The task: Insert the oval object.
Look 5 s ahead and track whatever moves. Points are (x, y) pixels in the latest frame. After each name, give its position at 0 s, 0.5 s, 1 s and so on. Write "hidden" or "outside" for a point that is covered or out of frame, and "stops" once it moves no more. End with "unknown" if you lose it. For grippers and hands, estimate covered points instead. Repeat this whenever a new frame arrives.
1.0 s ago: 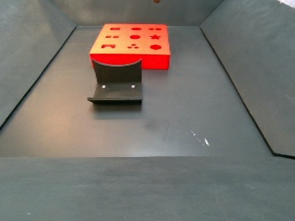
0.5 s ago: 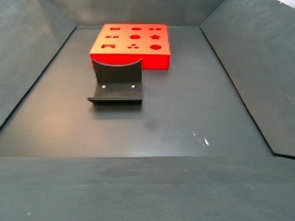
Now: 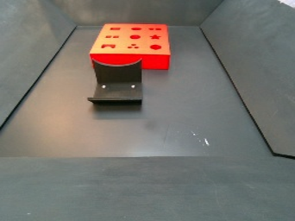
brown oval peg: hidden (155, 2) (154, 3) (154, 4) (152, 5) (148, 4) (147, 3) hidden (133, 4) (133, 6) (134, 10)

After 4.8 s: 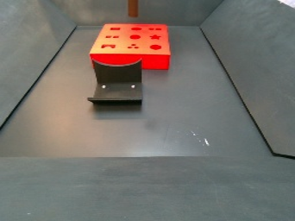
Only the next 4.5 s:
brown oval peg: (133, 8) (136, 12) (136, 12) (137, 12) (137, 13) (137, 13) (135, 13) (135, 14) (137, 15) (140, 17)

